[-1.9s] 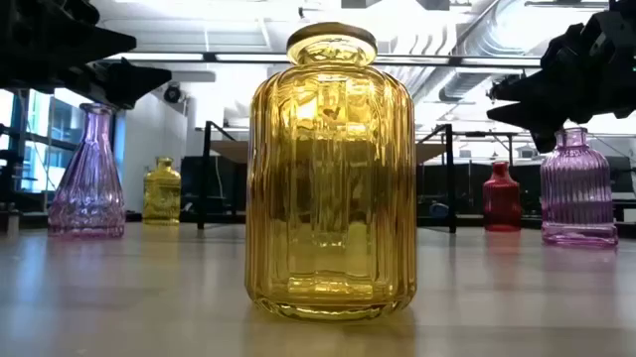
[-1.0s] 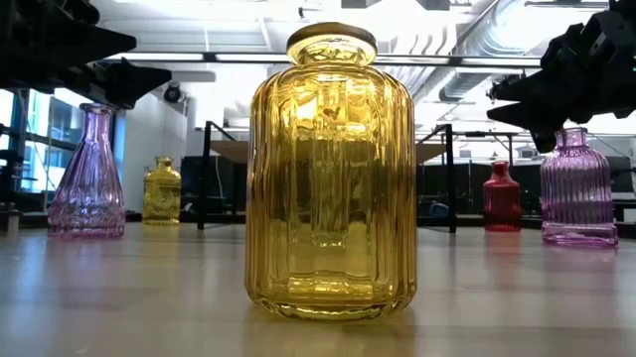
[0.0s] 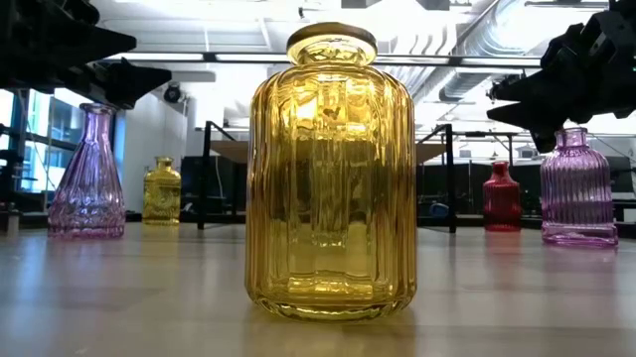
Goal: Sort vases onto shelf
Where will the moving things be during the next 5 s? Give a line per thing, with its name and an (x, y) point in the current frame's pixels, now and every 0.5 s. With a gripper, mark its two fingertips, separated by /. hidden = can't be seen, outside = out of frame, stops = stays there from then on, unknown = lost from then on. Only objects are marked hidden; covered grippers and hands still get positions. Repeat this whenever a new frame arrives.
robot's left gripper: (171, 71)/(135, 41) (171, 71)/(135, 41) (171, 72)/(135, 39) (171, 71)/(135, 38) (175, 56)/(153, 20) (168, 11)/outside outside outside outside outside outside
robot's right gripper: (495, 99)/(488, 114) (495, 99)/(488, 114) (495, 99)/(488, 114) (495, 99)/(488, 114) (490, 88)/(485, 105) (487, 32)/(486, 50) outside/(492, 2) outside outside outside/(505, 3) (476, 53)/(486, 56)

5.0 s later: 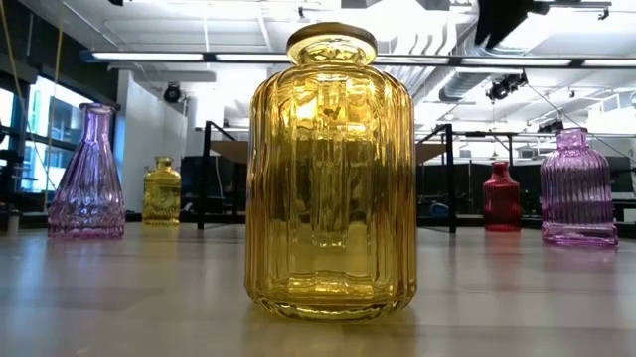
robot's right gripper: (476, 53)/(486, 56) (477, 99)/(488, 101) (480, 129)/(490, 131) (484, 154)/(494, 155) (487, 156)/(498, 156) (485, 155)/(496, 156) (482, 155)/(495, 156) (484, 156)/(496, 156) (497, 155)/(508, 155) (512, 150)/(523, 149) (498, 159)/(510, 159)

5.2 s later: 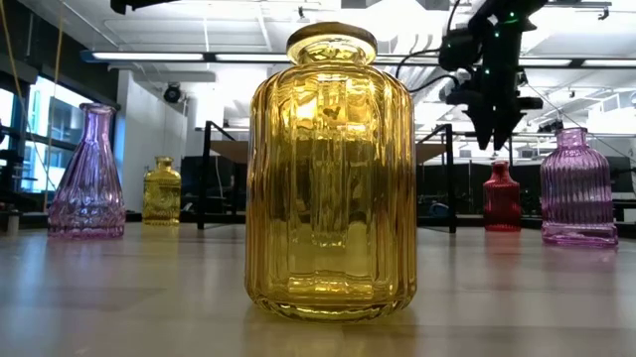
red glass vase: (502, 197) (502, 197) (503, 197) (504, 197) (507, 194) (488, 153) (469, 112) (448, 90) (423, 100) (406, 105) (401, 106)
robot's right gripper: (483, 150)/(495, 151) (486, 161)/(498, 161) (488, 172)/(500, 170) (496, 171)/(498, 171) (503, 166)/(503, 166) (509, 151)/(509, 151) (483, 89)/(483, 89) (457, 61)/(457, 61) (428, 79)/(428, 79) (409, 80)/(409, 80) (410, 79)/(410, 79)

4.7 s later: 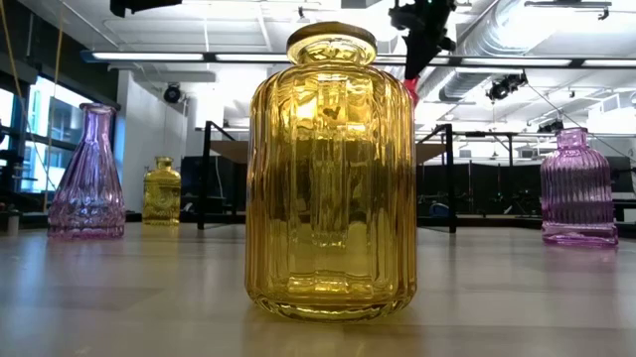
robot's right gripper: (409, 79)/(409, 79) (405, 81)/(405, 81) (403, 88)/(403, 88) (402, 87)/(402, 87) (400, 92)/(401, 92) stops

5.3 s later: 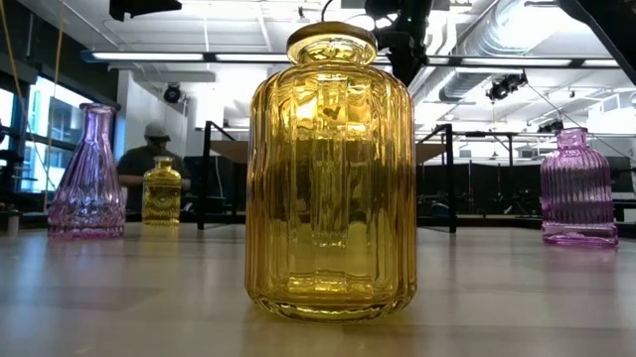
robot's left gripper: (184, 4)/outside (184, 4)/outside (184, 4)/outside (184, 4)/outside outside outside (178, 37)/(194, 39) (191, 90)/(206, 88) (171, 92)/(193, 89) (164, 96)/(190, 89) (161, 122)/(184, 114)
robot's right gripper: (396, 95)/(399, 96) (394, 94)/(397, 96) (395, 90)/(398, 91) (390, 84)/(393, 85) (389, 59)/(393, 61) (395, 31)/(400, 35) stops

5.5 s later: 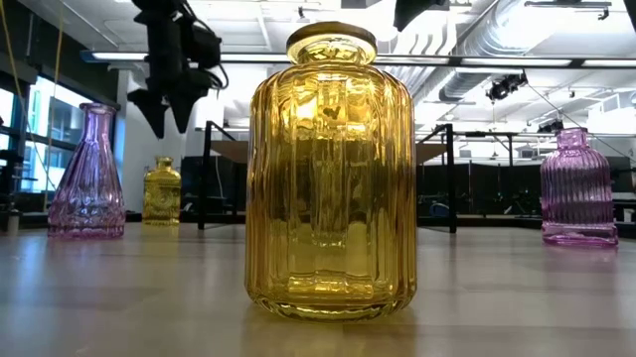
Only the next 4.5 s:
small yellow patterned glass vase: (162, 191) (162, 191) (163, 191) (164, 191) (164, 191) (159, 163) (171, 114) (216, 84) (251, 91) (260, 102)
robot's left gripper: (166, 138)/(185, 133) (169, 151)/(182, 148) (170, 163)/(183, 161) (169, 165)/(176, 165) (171, 165)/(172, 165) (159, 134)/(160, 133) (167, 77)/(168, 77) (214, 54)/(215, 53) (250, 63)/(251, 62) (252, 75)/(253, 75)

